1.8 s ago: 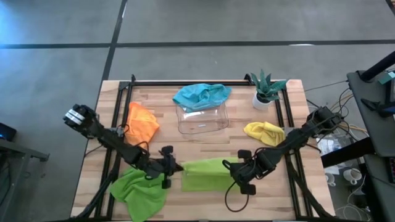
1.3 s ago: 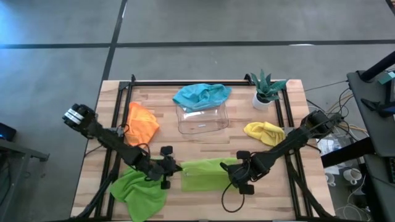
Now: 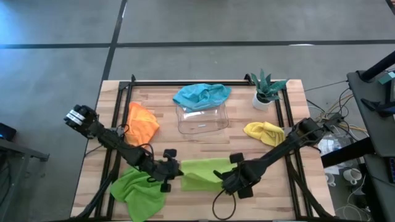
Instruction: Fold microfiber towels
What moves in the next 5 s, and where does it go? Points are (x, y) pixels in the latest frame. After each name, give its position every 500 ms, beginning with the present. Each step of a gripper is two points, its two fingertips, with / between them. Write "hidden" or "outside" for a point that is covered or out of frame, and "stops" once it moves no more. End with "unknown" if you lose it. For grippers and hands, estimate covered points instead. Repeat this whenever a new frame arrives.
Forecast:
robot's left gripper: (183, 174)/(183, 174) (183, 177)/(183, 177) (184, 180)/(184, 180) (185, 175)/(184, 182) (187, 173)/(187, 180) stops
robot's right gripper: (237, 176)/(237, 176) (239, 179)/(239, 179) (240, 182)/(238, 177) (239, 188)/(238, 182) (240, 186)/(238, 181) (241, 188)/(239, 182) (240, 184)/(240, 182) (241, 191)/(241, 191) (241, 198)/(240, 196) (239, 198)/(238, 190) (240, 197)/(238, 190)

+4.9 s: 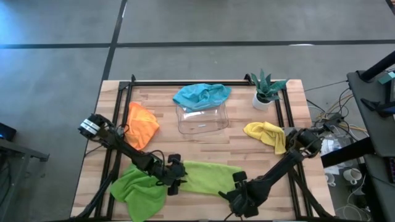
lime green microfiber towel: (212, 179) (211, 178) (210, 177) (210, 176) (210, 176) (210, 176) (210, 179) (211, 176) (213, 171) stops
robot's right gripper: (241, 198)/(239, 190) (240, 183)/(238, 177) (241, 189)/(239, 182) (241, 189)/(238, 183) (241, 189)/(238, 182) (240, 186)/(240, 186) (238, 196)/(238, 196) (235, 190)/(235, 190) (244, 168)/(244, 168) (244, 181)/(244, 181) (247, 177)/(247, 177)

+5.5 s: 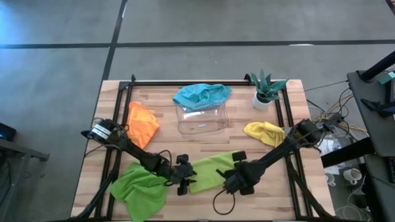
lime green microfiber towel: (215, 172) (216, 171) (215, 171) (219, 168) (219, 170) (219, 165) (219, 165) (219, 165) (219, 165) (219, 170) (217, 171)
robot's left gripper: (196, 175)/(196, 181) (193, 177)/(192, 183) (200, 176)/(200, 182) (206, 183)/(206, 190) (201, 164)/(203, 170) (203, 174)/(205, 181) (200, 171)/(201, 178) (200, 173)/(202, 180) (198, 177)/(199, 185) (199, 184)/(199, 192) (205, 170)/(205, 174)
robot's right gripper: (240, 175)/(239, 170) (245, 174)/(244, 170) (235, 170)/(233, 164) (231, 155)/(231, 150) (228, 168)/(228, 163) (224, 154)/(224, 149) (228, 145)/(230, 138) (222, 142)/(225, 135) (222, 143)/(223, 141) (220, 146)/(220, 146) (215, 151)/(215, 151)

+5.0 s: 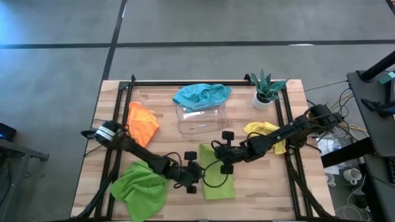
lime green microfiber towel: (217, 171) (217, 172) (217, 171) (218, 178) (219, 181) (220, 181) (219, 181) (218, 178) (216, 175) (216, 172) (216, 169)
robot's left gripper: (205, 170)/(205, 174) (204, 169)/(204, 169) (203, 164)/(203, 164) (193, 159)/(193, 159) (205, 181)/(205, 181) (207, 171)/(207, 171) (207, 171)/(207, 171) (205, 173)/(205, 173) (201, 169)/(201, 169) (204, 172)/(204, 172) (204, 152)/(204, 152)
robot's right gripper: (215, 151)/(215, 151) (215, 152)/(215, 152) (215, 155)/(215, 154) (220, 169)/(220, 169) (221, 175)/(221, 175) (220, 184)/(220, 184) (219, 187)/(219, 187) (219, 186)/(219, 182) (219, 178)/(219, 178) (215, 156)/(215, 156) (221, 152)/(221, 152)

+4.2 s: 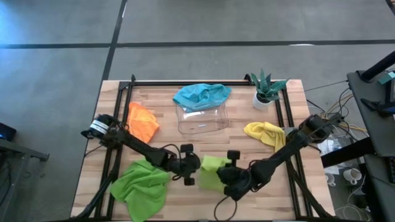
robot's left gripper: (201, 164)/(201, 164) (209, 161)/(209, 161) (203, 151)/(204, 154) (204, 164)/(205, 170) (203, 165)/(205, 171) (203, 165)/(205, 171) (203, 164)/(204, 170) (201, 164)/(203, 170) (201, 167)/(202, 172) stops
robot's right gripper: (219, 167)/(219, 167) (215, 153)/(215, 153) (222, 152)/(222, 152) (222, 143)/(222, 143) (217, 166)/(217, 166) (218, 176)/(218, 176) (215, 185)/(215, 178) (208, 162)/(209, 156) (204, 153)/(204, 153) stops

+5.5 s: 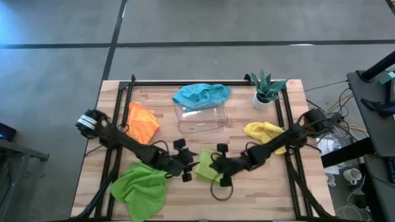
lime green microfiber towel: (212, 167) (217, 169) (226, 169) (227, 169) (227, 169) (228, 169) (229, 171) (229, 171) (227, 170) (225, 169) (225, 168)
robot's left gripper: (198, 154)/(200, 161) (201, 157)/(202, 163) (209, 152)/(210, 158) (210, 151)/(212, 157) (210, 152)/(211, 157) (212, 153)/(213, 159) (213, 154)/(213, 160) (215, 156)/(215, 162) (215, 150)/(216, 156) (215, 151)/(215, 151) (213, 150)/(213, 150)
robot's right gripper: (210, 166)/(210, 166) (224, 182)/(224, 182) (224, 177)/(224, 177) (215, 183)/(215, 175) (215, 174)/(215, 173) (220, 170)/(220, 169) (223, 169)/(223, 169) (224, 168)/(224, 168) (224, 167)/(224, 166) (217, 172)/(217, 171) (211, 173)/(211, 168)

